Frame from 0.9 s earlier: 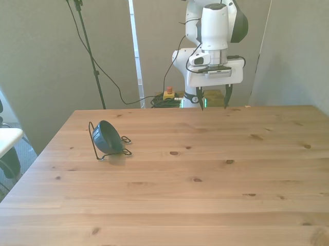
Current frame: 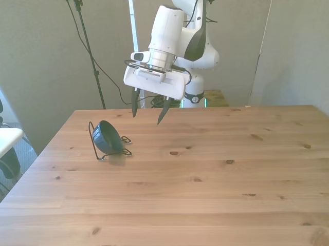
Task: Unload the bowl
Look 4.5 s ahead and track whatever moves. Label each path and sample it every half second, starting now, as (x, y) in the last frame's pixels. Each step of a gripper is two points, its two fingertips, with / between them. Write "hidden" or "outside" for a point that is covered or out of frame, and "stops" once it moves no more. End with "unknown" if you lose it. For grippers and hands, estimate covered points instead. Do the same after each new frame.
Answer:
blue bowl: (107, 137) (107, 137) (107, 137) (107, 137) (107, 137) (108, 137) (110, 135) (153, 136) (191, 144) (192, 154)
gripper: (136, 116)/(158, 123) (111, 114)/(129, 126) (100, 116)/(116, 129) (94, 118)/(110, 132) (96, 119)/(107, 130) (99, 122)/(104, 127) (101, 122)/(101, 122) (134, 123)/(134, 123) (175, 139)/(175, 139) (176, 155)/(176, 155)

